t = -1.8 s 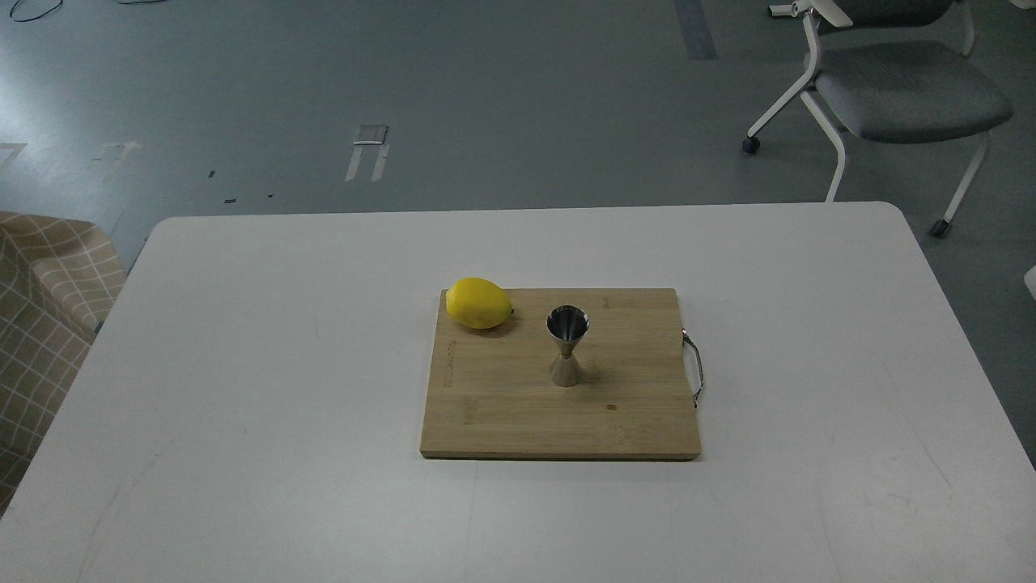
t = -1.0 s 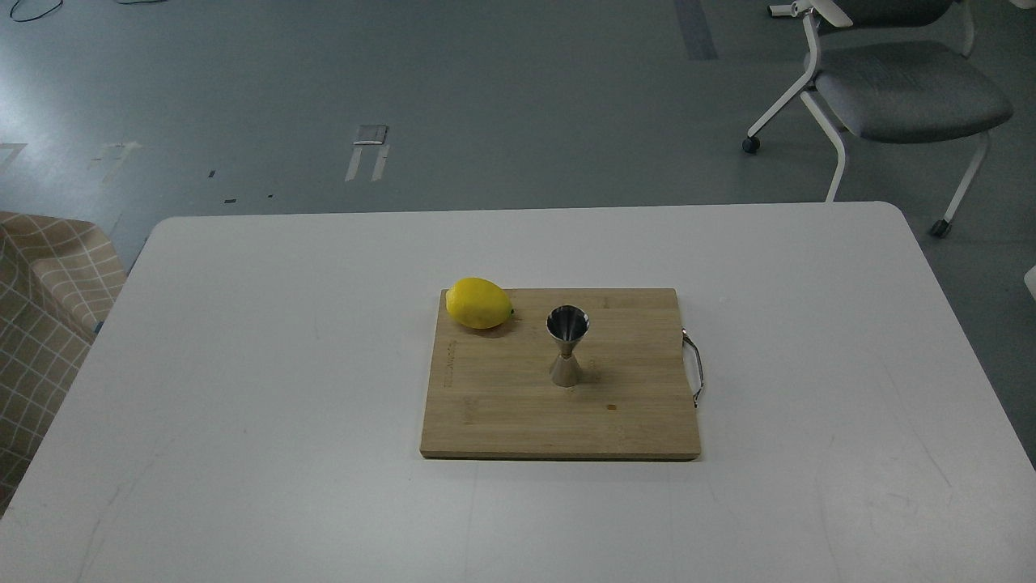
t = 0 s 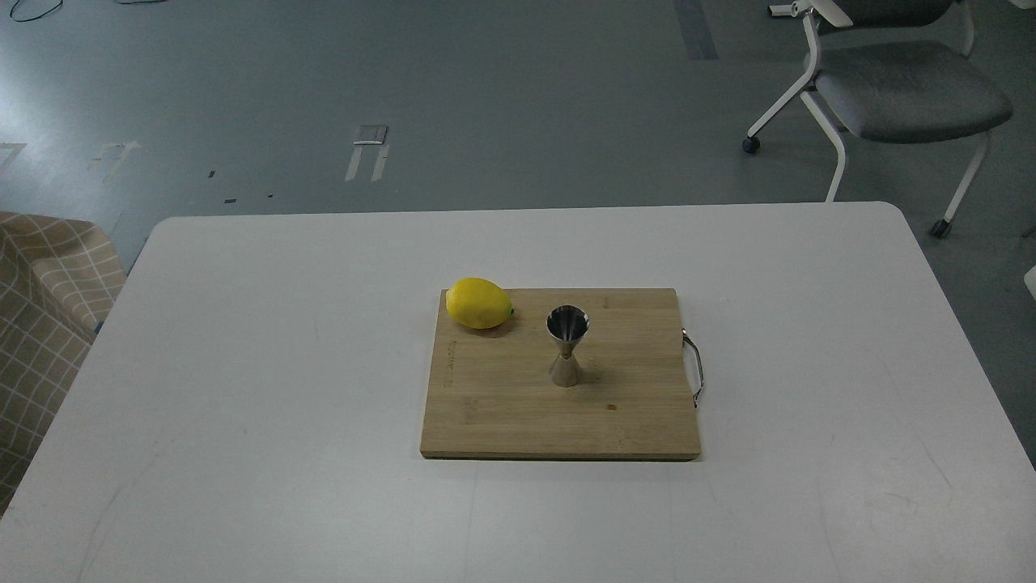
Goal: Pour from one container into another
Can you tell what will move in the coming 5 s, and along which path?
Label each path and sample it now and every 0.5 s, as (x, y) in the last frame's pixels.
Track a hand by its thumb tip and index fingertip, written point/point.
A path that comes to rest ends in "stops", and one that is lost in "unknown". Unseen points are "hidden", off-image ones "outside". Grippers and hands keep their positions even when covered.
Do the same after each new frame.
hand on the left: outside outside outside outside outside outside outside outside (1026, 32)/(1005, 44) (804, 45)/(784, 56) (533, 217)/(487, 222)
hand on the right: outside outside outside outside outside outside outside outside outside (1018, 191)/(1005, 198) (941, 57)/(937, 79)

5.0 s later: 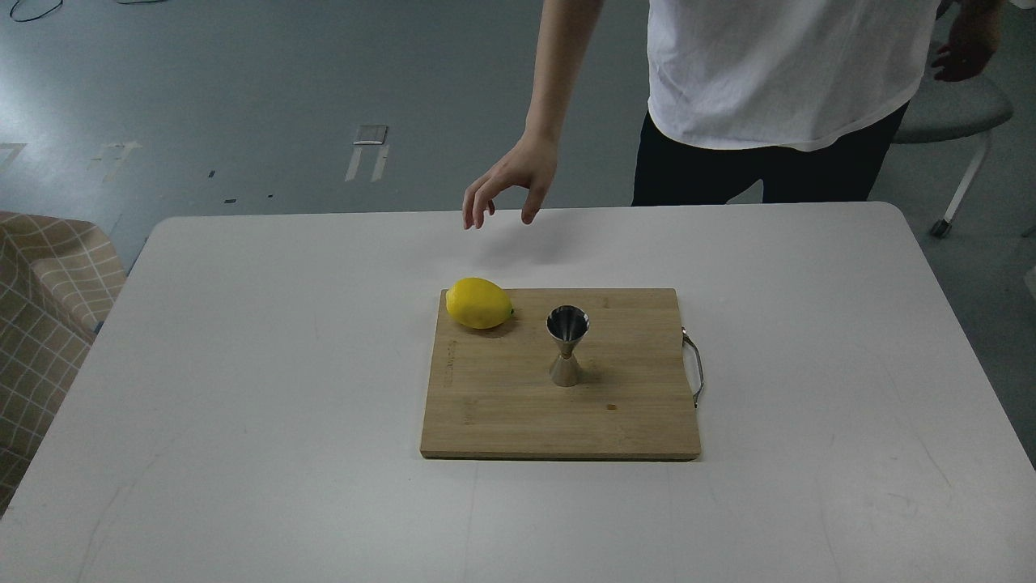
yellow lemon: (479, 303) (475, 274) (471, 246) (419, 247) (398, 265) (393, 272) stops
steel jigger: (567, 343) (567, 343) (567, 343) (567, 343) (567, 343) (567, 343) (533, 331) (437, 320) (321, 326) (206, 333) (189, 336)
hand on the left: (526, 222)/(479, 227) (514, 221)/(468, 233) (503, 221)/(457, 239) (445, 244)/(398, 262) (484, 269)/(451, 304) (543, 316)/(528, 360) (541, 326)/(532, 353) (449, 318)/(437, 333) (336, 327)/(319, 336) (223, 337)/(202, 340) (234, 330)/(205, 332)
hand on the right: (939, 53)/(936, 76) (888, 62)/(884, 83) (837, 71)/(832, 89) (759, 70)/(752, 86) (678, 54)/(673, 68) (641, 33)/(636, 46) (639, 32)/(634, 45) (642, 45)/(636, 57) (642, 55)/(637, 68) (641, 66)/(638, 78) (645, 64)/(640, 77)

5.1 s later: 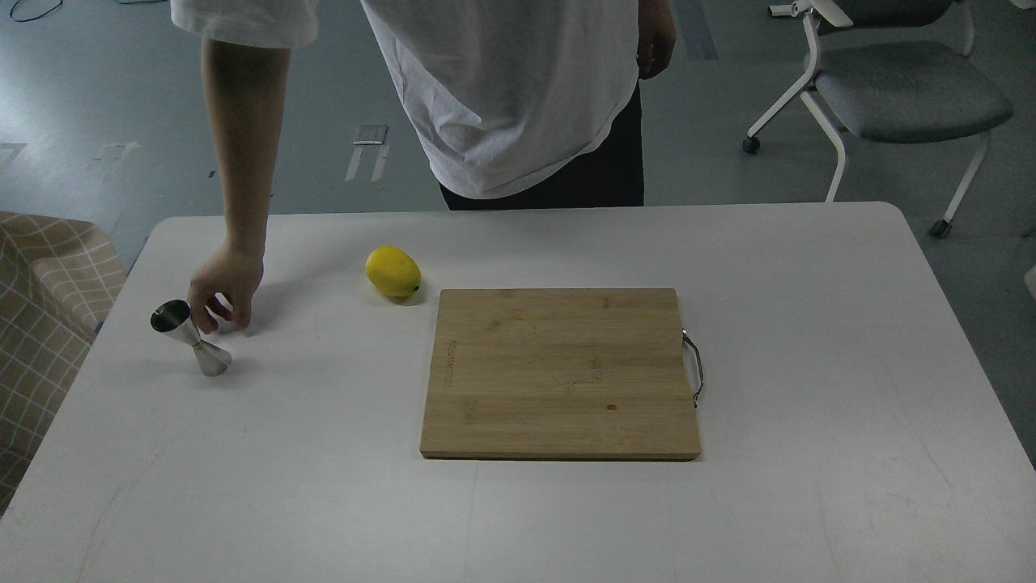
yellow lemon: (393, 272) (432, 272) (466, 304) stops
hand on the left: (241, 327)/(210, 330) (456, 261)/(428, 298) (489, 277)/(461, 327) (532, 209)/(524, 221) (640, 138)/(630, 156) (671, 146)/(660, 165) (557, 59)/(552, 72) (515, 16)/(512, 27) (400, 40)/(402, 51) (410, 59)/(410, 70) (424, 29)/(429, 42)
hand on the right: (646, 63)/(641, 76) (641, 60)/(636, 73) (638, 45)/(633, 60) outside outside outside (787, 14)/(778, 27) (765, 31)/(753, 47) (632, 35)/(635, 50) (622, 21)/(620, 36) outside

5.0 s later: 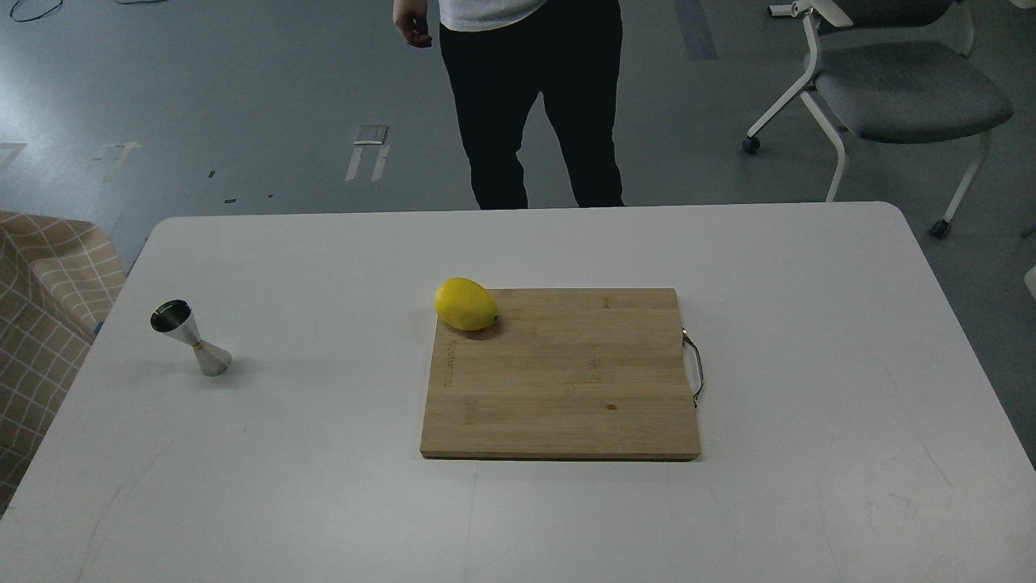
hand on the left: (424, 31)/(429, 44) (413, 21)/(417, 32) (402, 21)/(405, 31) (555, 38)/(551, 51) (694, 48)/(681, 61) (905, 96)/(892, 111) (965, 131)/(949, 144) (1025, 72)/(1004, 88) outside outside outside

